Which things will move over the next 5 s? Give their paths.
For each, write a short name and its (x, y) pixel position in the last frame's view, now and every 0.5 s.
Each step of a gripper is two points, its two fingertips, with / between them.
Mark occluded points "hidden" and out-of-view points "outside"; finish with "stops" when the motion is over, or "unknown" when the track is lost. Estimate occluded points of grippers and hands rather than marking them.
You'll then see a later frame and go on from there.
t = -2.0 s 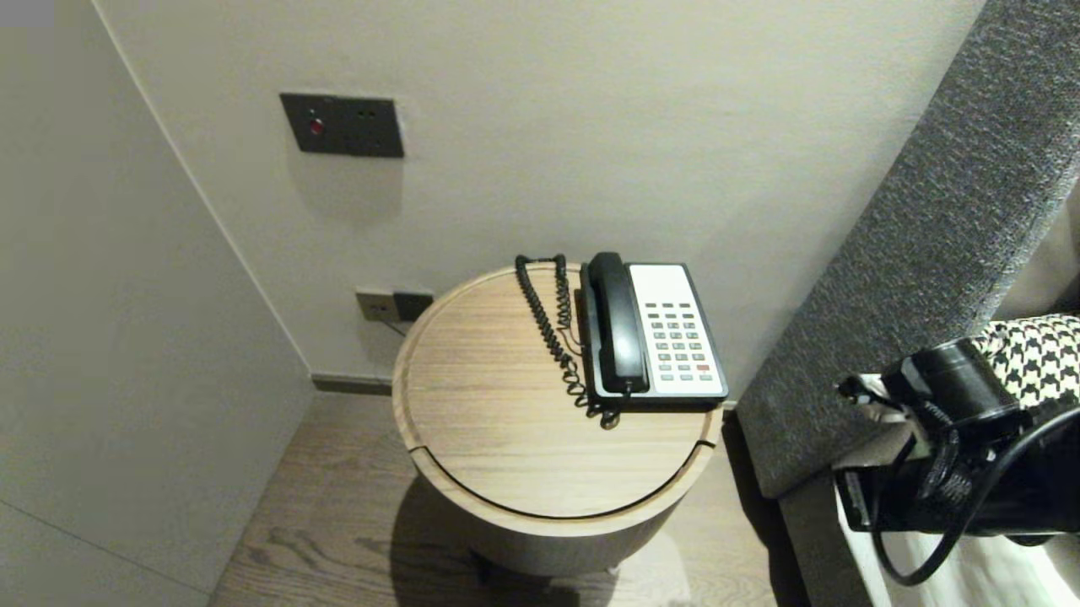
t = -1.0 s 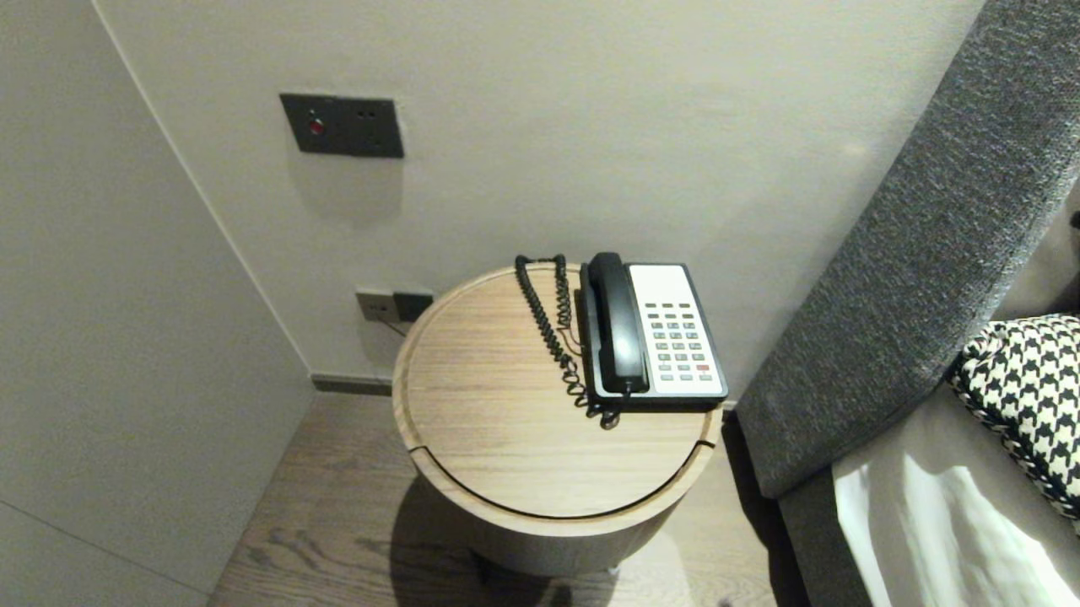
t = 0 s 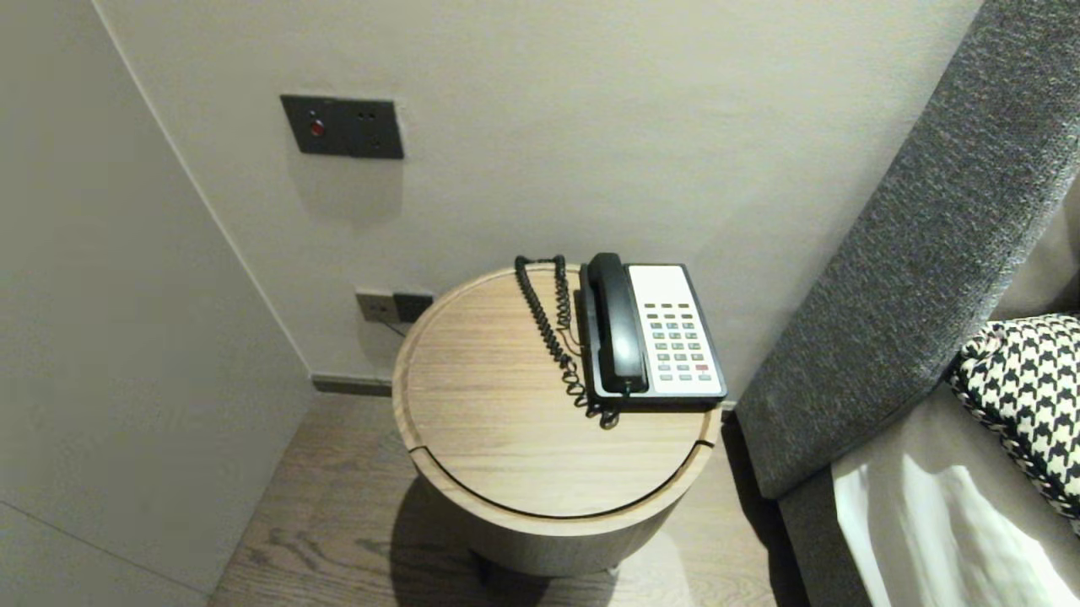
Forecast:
robot's right gripper: (1071, 605)/(1073, 605) outside outside outside stops

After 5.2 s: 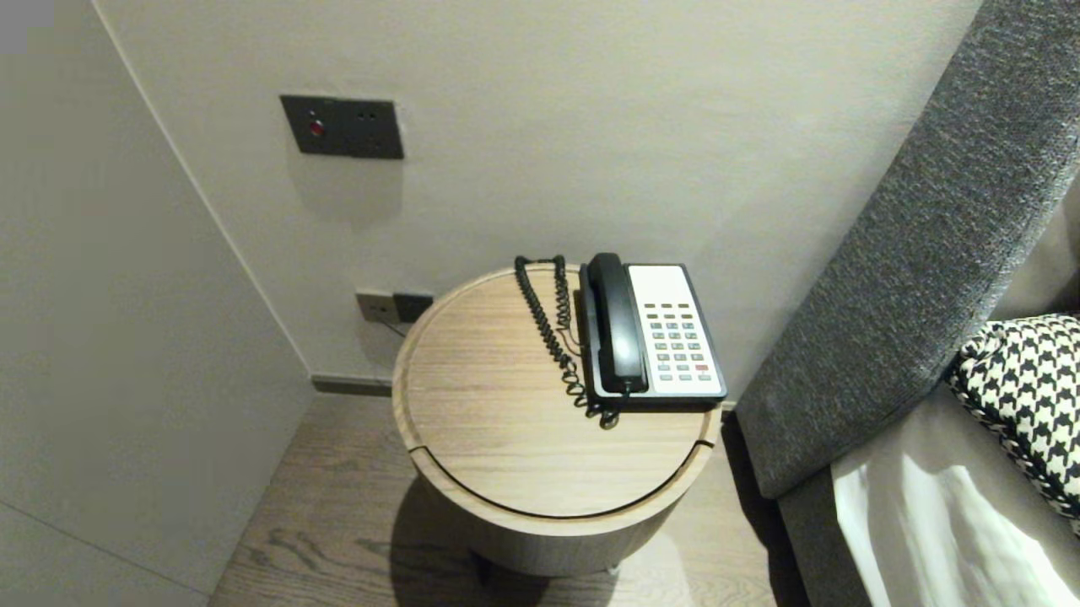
curved wooden drawer: (559, 455) (559, 455) (559, 455) (559, 455) (559, 455) (559, 455) (559, 455) (559, 455) (559, 462) (562, 492) (566, 543)
robot's left gripper: outside (30, 396)/(32, 396) (121, 388)/(123, 388) (228, 417)/(230, 418) (370, 393)/(371, 393) (443, 406)/(445, 406) (447, 441)/(448, 441) (448, 456)/(449, 456) (452, 472)/(454, 473) (454, 514)/(456, 515) (454, 591)/(456, 591)

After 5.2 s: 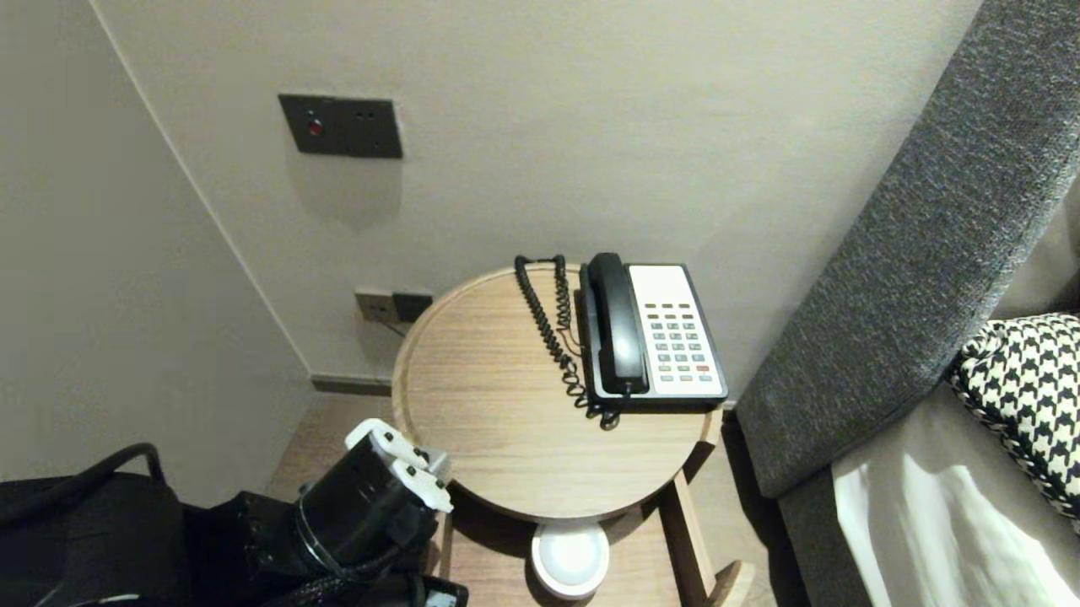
curved wooden drawer: (567, 563) (568, 579) (569, 588) stops
round white jar: (570, 556) (573, 575) (574, 585) stops
robot's left gripper: outside outside outside outside (410, 556)/(412, 556) (367, 569)/(369, 569) (353, 579)/(356, 578) (315, 589)/(372, 581) (280, 604)/(386, 589) outside/(388, 605) outside/(431, 594)

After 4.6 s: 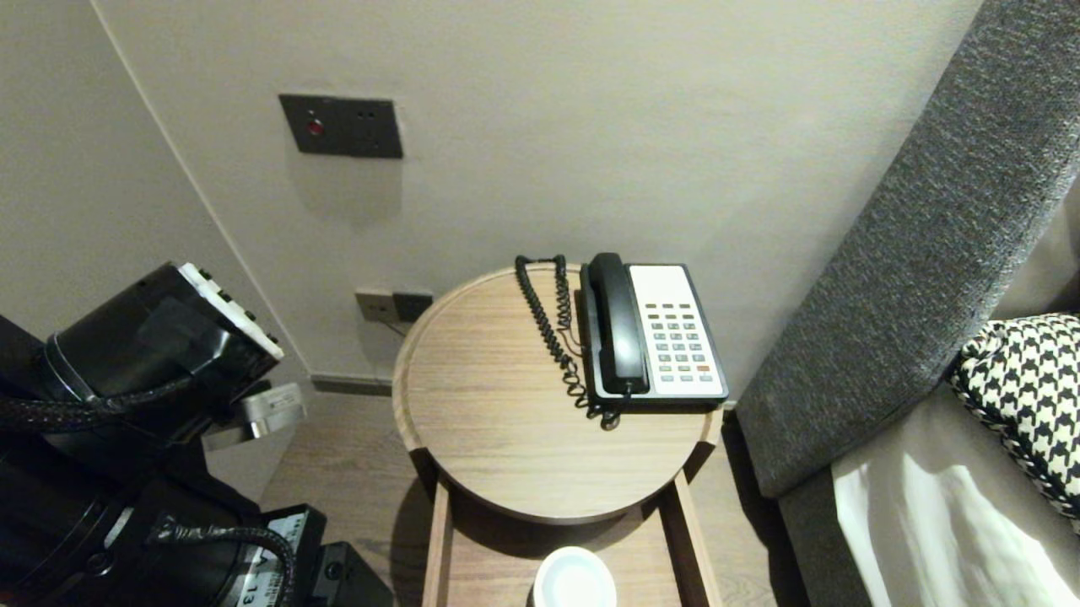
robot's left gripper: outside/(391, 605) outside/(449, 591) (397, 587)/(526, 580) (459, 569)/(577, 566) (484, 591)/(600, 584) (500, 599)/(614, 589) (514, 604)/(624, 596) (522, 605)/(629, 599) (534, 601)/(639, 594) (531, 604)/(633, 601) (539, 605)/(625, 602)

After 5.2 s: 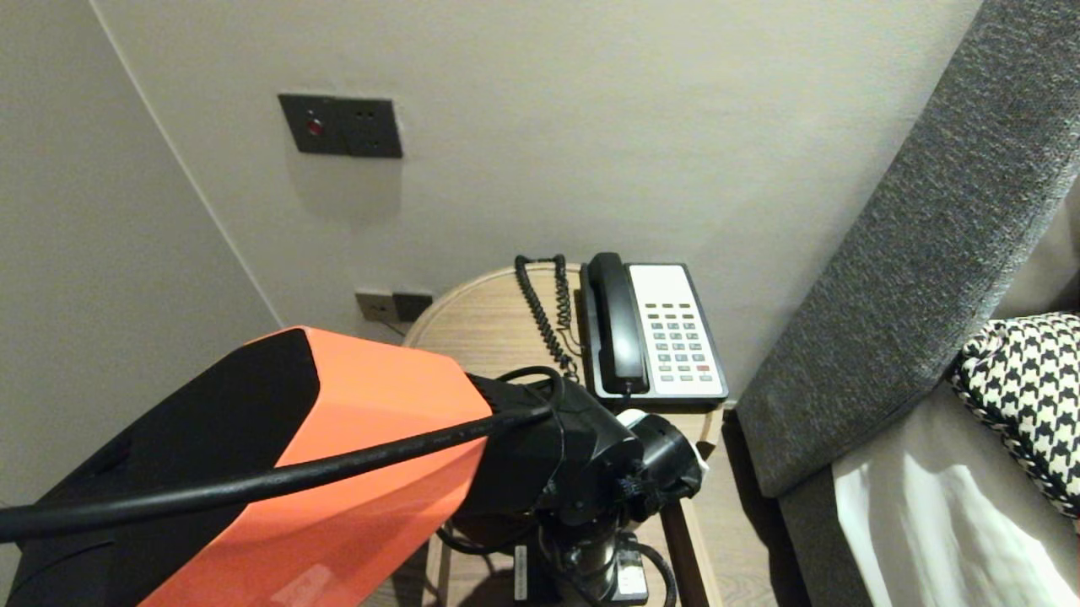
round white jar: hidden hidden hidden hidden hidden (542, 510) (506, 439) (506, 447) (507, 453) stops
robot's left gripper: (543, 604)/(621, 602) outside/(623, 605) outside outside outside (512, 499)/(599, 492) (470, 441)/(546, 424) (468, 451)/(542, 436) (475, 466)/(550, 450) stops

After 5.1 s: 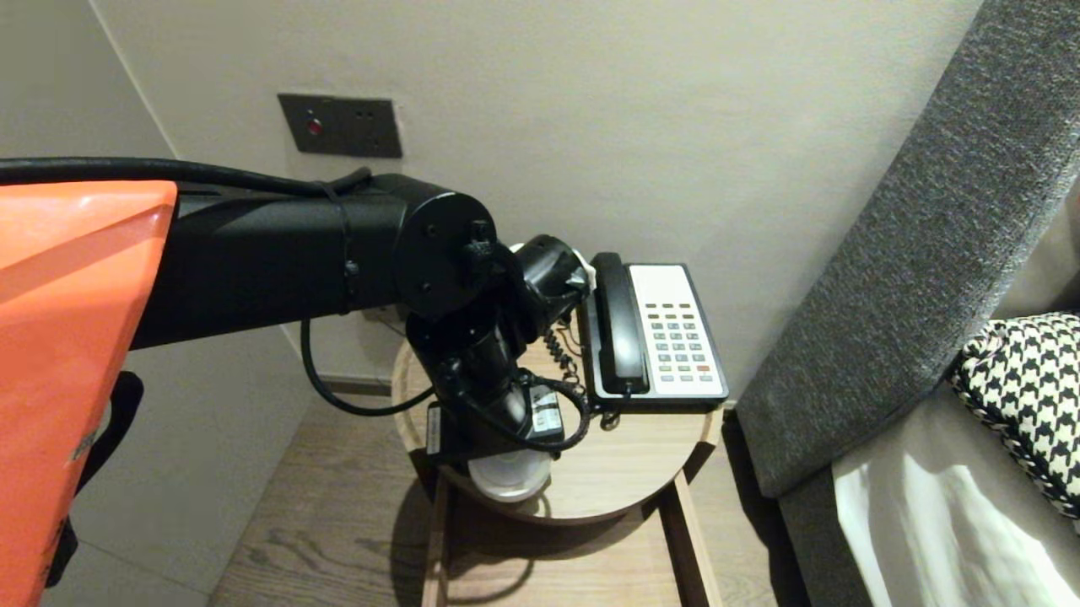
round white jar: (510, 460) (512, 460) (510, 448) (519, 449) stops
robot's left gripper: (474, 468)/(549, 455) (477, 467)/(552, 454) (476, 454)/(550, 442) (490, 460)/(564, 444) (490, 460)/(563, 443) (491, 462)/(564, 445) (490, 462)/(572, 443) (484, 441)/(577, 419) (476, 407)/(544, 389) (451, 445)/(454, 444) outside

